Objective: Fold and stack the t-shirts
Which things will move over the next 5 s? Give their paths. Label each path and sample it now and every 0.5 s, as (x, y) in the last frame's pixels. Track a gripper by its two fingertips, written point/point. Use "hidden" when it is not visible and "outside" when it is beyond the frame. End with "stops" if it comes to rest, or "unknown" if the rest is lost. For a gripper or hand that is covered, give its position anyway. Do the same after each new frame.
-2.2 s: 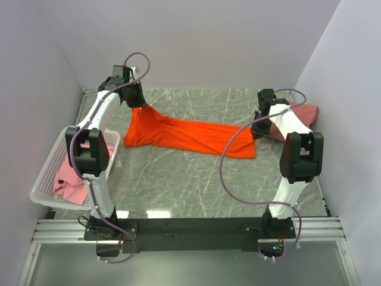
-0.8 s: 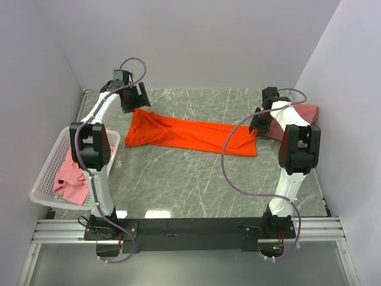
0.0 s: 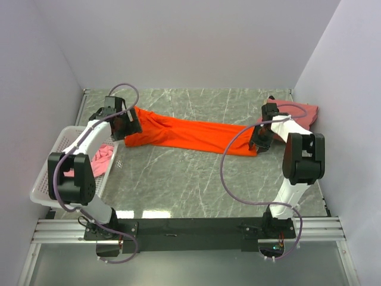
orange t-shirt: (188, 134) (190, 136) (197, 140) (199, 141) stops
robot's left gripper: (125, 137)/(141, 131) (122, 136)/(139, 130) (124, 148)/(139, 143) (133, 141)/(145, 138) (139, 141)/(145, 140) (144, 142)/(144, 142) (143, 132)/(143, 132) (142, 131)/(142, 131) (133, 139)/(143, 138) (135, 140)/(138, 140) (135, 137)/(135, 137)
robot's right gripper: (250, 149)/(257, 152) (253, 155)/(253, 155) (264, 166)/(264, 166) stops

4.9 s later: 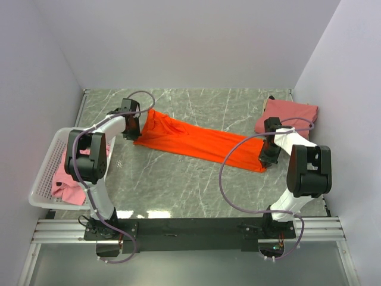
orange t-shirt: (199, 142) (199, 145) (201, 147) (201, 152) (201, 158) (197, 165) (195, 167) (195, 167) (195, 167) (195, 167) (192, 165)
robot's left gripper: (135, 139)/(135, 139) (125, 138)/(133, 138) (148, 120)/(162, 119) (159, 141)/(172, 137) (154, 149)/(168, 145) (145, 161)/(160, 155) (147, 155)/(163, 148) (149, 155)/(164, 147) (151, 157)/(166, 150) (149, 157)/(164, 150) (146, 158)/(160, 149)
robot's right gripper: (265, 168)/(265, 168) (265, 170)/(266, 170) (257, 157)/(267, 159) (236, 154)/(244, 156) (236, 165)/(245, 167) (233, 162)/(242, 164) (181, 142)/(189, 142) (171, 147)/(178, 147) (170, 149)/(176, 149) (174, 150)/(174, 150) (178, 143)/(178, 143)

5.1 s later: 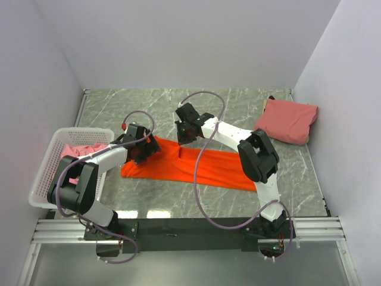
orange t-shirt: (191, 165) (190, 165) (189, 165) (191, 165) (193, 162) (192, 161) (185, 160) (180, 152) (178, 145) stops
robot's left gripper: (146, 158)/(160, 149) (143, 158)/(157, 149) (146, 137)/(161, 128) (149, 168)/(164, 159) (153, 149)/(170, 144) (157, 132)/(173, 131) (161, 124)/(177, 122) (169, 111)/(183, 108) (169, 104)/(182, 99) (158, 101)/(175, 98) (150, 177)/(168, 171)
robot's right gripper: (179, 144)/(179, 144) (181, 145)/(183, 145) (196, 145)/(201, 144) (217, 162)/(222, 161) (216, 166)/(221, 166) (208, 176)/(212, 176) (191, 180)/(196, 179) (181, 173)/(185, 173) (183, 163)/(190, 163) (199, 193)/(207, 192) (196, 196)/(203, 196)

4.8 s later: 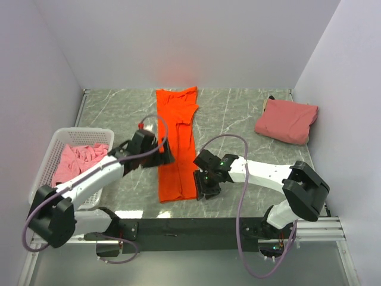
orange t-shirt: (177, 144) (177, 144) (177, 144) (177, 144) (177, 144) (177, 144) (176, 150) (177, 158) (177, 148) (176, 140) (176, 137)
robot's left gripper: (156, 163)/(174, 159) (147, 182)/(163, 175) (147, 188)/(164, 182) (150, 198)/(162, 194) (156, 197)/(164, 195) (160, 199)/(162, 198) (163, 206)/(163, 206) (165, 211)/(165, 211) (163, 185)/(163, 185) (162, 152)/(162, 152) (160, 143)/(160, 143)
robot's right gripper: (197, 199)/(205, 198) (194, 195)/(201, 194) (197, 195)/(197, 195) (195, 195)/(195, 195) (194, 195)/(194, 195) (194, 195)/(194, 195) (199, 202)/(199, 202) (202, 205)/(202, 205) (198, 175)/(198, 175) (193, 148)/(193, 148) (192, 139)/(192, 139)

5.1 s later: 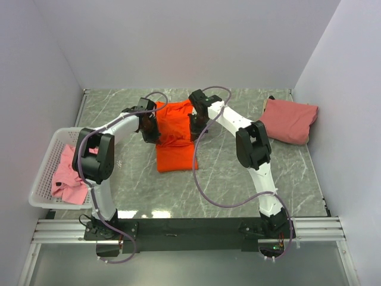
orange t-shirt: (176, 136) (176, 136) (176, 136) (177, 139) (178, 156) (178, 163) (177, 167) stops
robot's left gripper: (160, 143)/(160, 143) (151, 133)/(169, 128) (172, 165)/(189, 163) (178, 171)/(195, 172) (177, 191)/(195, 194) (179, 200)/(197, 204) (177, 203)/(196, 207) (178, 190)/(199, 194) (148, 195)/(168, 190) (148, 207)/(165, 202) (148, 207)/(165, 201)
robot's right gripper: (192, 141)/(192, 141) (190, 137)/(197, 138) (196, 144)/(203, 144) (195, 147)/(202, 148) (175, 162)/(182, 161) (170, 167)/(177, 166) (172, 166)/(178, 166) (184, 138)/(191, 138) (193, 191)/(200, 191) (186, 200)/(194, 201) (190, 207)/(197, 207)

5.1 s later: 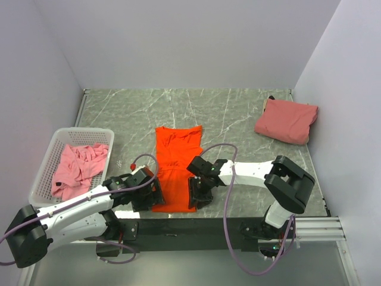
orange t-shirt: (176, 169) (177, 170) (177, 170) (177, 170) (177, 171) (181, 179) (186, 189) (186, 185) (187, 179) stops
robot's left gripper: (148, 208)/(165, 202) (149, 208)/(163, 203) (149, 209)/(159, 205) (152, 210)/(158, 208) (158, 210)/(158, 210) (165, 220)/(165, 220) (170, 225)/(170, 225) (168, 197)/(168, 197) (166, 180)/(166, 180) (167, 172)/(167, 172) (167, 168)/(167, 168)
robot's right gripper: (189, 207)/(197, 208) (191, 210)/(191, 210) (192, 209)/(192, 209) (192, 208)/(192, 208) (196, 206)/(196, 206) (206, 214)/(206, 214) (212, 222)/(212, 222) (207, 194)/(207, 194) (203, 176)/(203, 176) (202, 167)/(202, 167) (199, 164)/(199, 164)

